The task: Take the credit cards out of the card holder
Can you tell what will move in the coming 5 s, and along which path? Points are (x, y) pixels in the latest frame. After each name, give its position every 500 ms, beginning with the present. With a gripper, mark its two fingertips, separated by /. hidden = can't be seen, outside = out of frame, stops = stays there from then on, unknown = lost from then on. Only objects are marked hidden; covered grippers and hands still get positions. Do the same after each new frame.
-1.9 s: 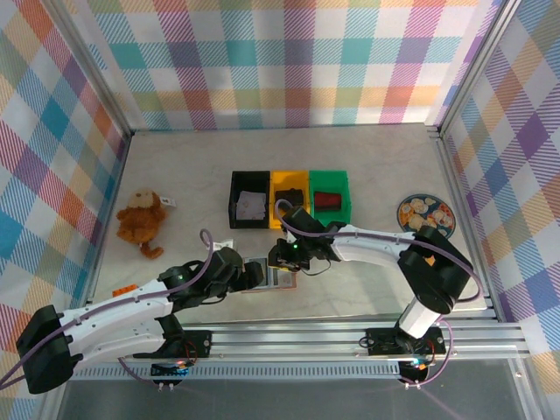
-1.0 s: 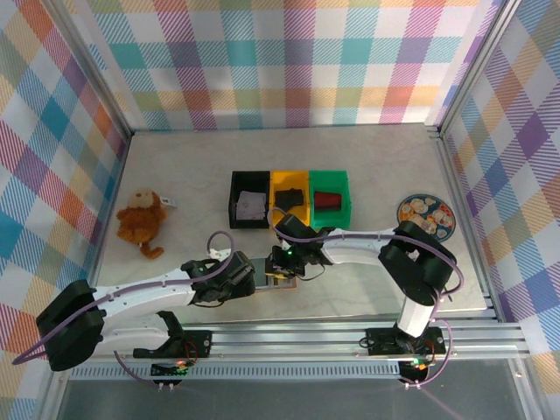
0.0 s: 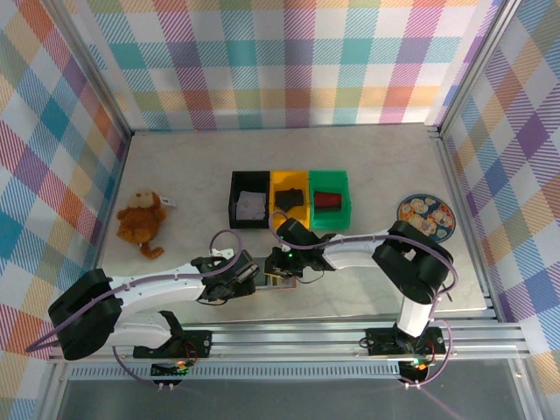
black credit card: (258, 271) (259, 271) (261, 271) (273, 266) (287, 251) (294, 238) (282, 272) (279, 282) (277, 286) (277, 275) (279, 249)
robot's left gripper: (224, 286)/(248, 283) (224, 287)/(248, 283) (224, 286)/(248, 283) (224, 286)/(248, 283) (226, 281)/(251, 278) (240, 253)/(265, 255) (259, 259)/(272, 263) (268, 266)/(272, 269) (271, 269)/(271, 270) (271, 268)/(271, 268) (268, 233)/(268, 233)
robot's right gripper: (266, 265)/(270, 266) (268, 265)/(268, 265) (270, 265)/(271, 265) (276, 262)/(276, 262) (297, 244)/(297, 244) (305, 231)/(305, 231) (290, 264)/(291, 264) (287, 273)/(287, 273) (284, 274)/(285, 274) (285, 271)/(286, 270) (308, 234)/(320, 233)

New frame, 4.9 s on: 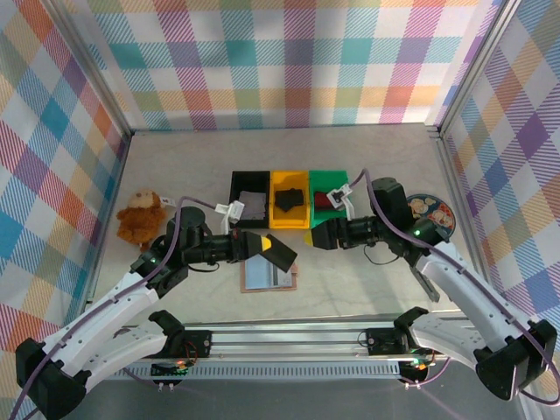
black credit card: (277, 253) (285, 235) (291, 231) (291, 229) (290, 217) (288, 201) (287, 200) (287, 200) (293, 203) stops
robot's left gripper: (269, 241)/(269, 241) (272, 218)/(272, 218) (280, 221)/(280, 221) (278, 218)/(278, 218) (255, 222)/(269, 220) (242, 230)/(260, 230) (239, 232)/(258, 232) (240, 235)/(259, 235) (239, 237)/(259, 237) (237, 265)/(256, 261) (258, 268)/(274, 264)
robot's right gripper: (305, 233)/(316, 231) (311, 236)/(321, 241) (300, 225)/(306, 227) (304, 222)/(304, 222) (314, 210)/(314, 211) (303, 193)/(304, 193) (297, 195)/(298, 195) (293, 190)/(295, 191) (290, 181)/(309, 186) (288, 217)/(306, 219) (286, 257)/(299, 258)

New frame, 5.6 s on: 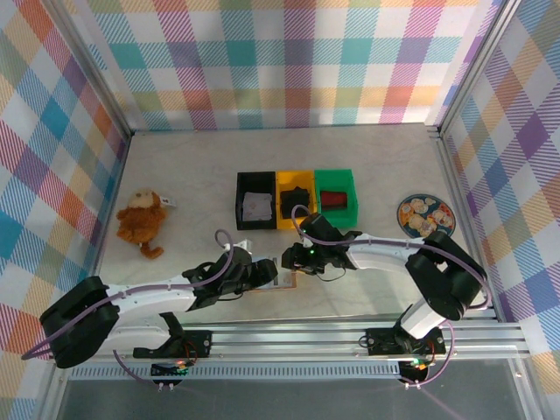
white credit card with black stripe: (281, 271) (281, 271) (281, 271) (281, 271) (281, 271) (281, 271) (280, 270) (278, 269) (267, 264) (255, 260) (255, 260)
robot's left gripper: (264, 271)/(277, 267) (266, 268)/(276, 265) (271, 268)/(277, 267) (269, 269)/(275, 267) (269, 269)/(273, 268) (272, 268)/(274, 267) (274, 267)/(274, 267) (271, 264)/(271, 264) (260, 263)/(260, 263) (245, 256)/(245, 256) (249, 260)/(249, 259)
robot's right gripper: (285, 259)/(294, 262) (284, 260)/(293, 263) (283, 260)/(292, 263) (283, 261)/(291, 263) (283, 261)/(291, 263) (282, 261)/(291, 263) (282, 261)/(290, 263) (283, 261)/(291, 264) (283, 261)/(291, 264) (276, 252)/(287, 254) (269, 249)/(278, 249)

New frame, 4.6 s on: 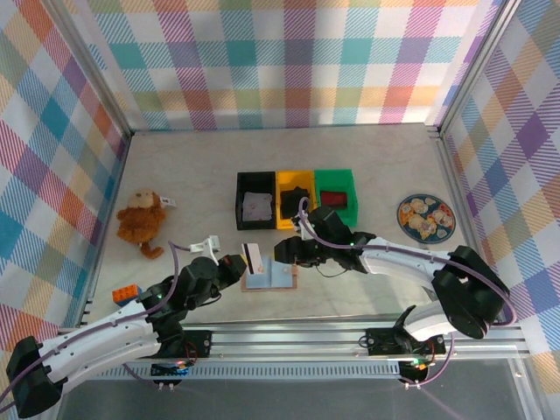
white credit card with black stripe: (253, 259) (256, 260) (259, 261) (263, 261) (262, 261) (261, 260) (261, 259) (262, 255) (257, 208) hidden (259, 207)
robot's left gripper: (245, 256)/(245, 256) (253, 260)/(253, 260) (249, 257)/(249, 257) (252, 256)/(252, 256) (252, 255)/(252, 255) (250, 255)/(250, 255) (249, 256)/(249, 256) (245, 258)/(249, 256) (188, 244)/(211, 241) (161, 250)/(193, 245) (158, 251)/(190, 245)
robot's right gripper: (274, 251)/(284, 252) (271, 248)/(281, 248) (279, 258)/(289, 256) (270, 254)/(277, 251) (266, 252)/(271, 251) (269, 252)/(275, 249) (266, 253)/(269, 251) (269, 250)/(269, 249) (260, 195)/(261, 195) (264, 198)/(264, 198) (258, 198)/(258, 198)

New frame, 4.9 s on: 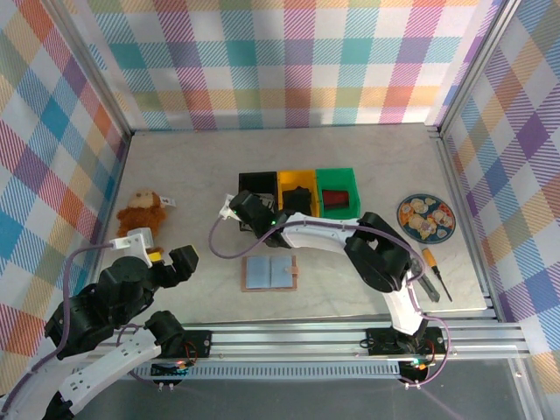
robot's left gripper: (159, 250)/(190, 245) (157, 250)/(189, 245) (156, 251)/(188, 245) (156, 251)/(188, 245) (156, 251)/(188, 245) (156, 251)/(188, 245) (157, 250)/(189, 245) (161, 228)/(199, 224) (152, 228)/(184, 219) (171, 215)/(200, 211) (170, 208)/(200, 203)
robot's right gripper: (257, 196)/(257, 195) (263, 197)/(263, 196) (267, 193)/(267, 192) (267, 196)/(267, 195) (266, 203)/(267, 200) (265, 205)/(266, 200) (262, 210)/(270, 192) (345, 181)/(383, 174) (385, 207)/(418, 212) (379, 207)/(408, 210) (377, 199)/(407, 201)

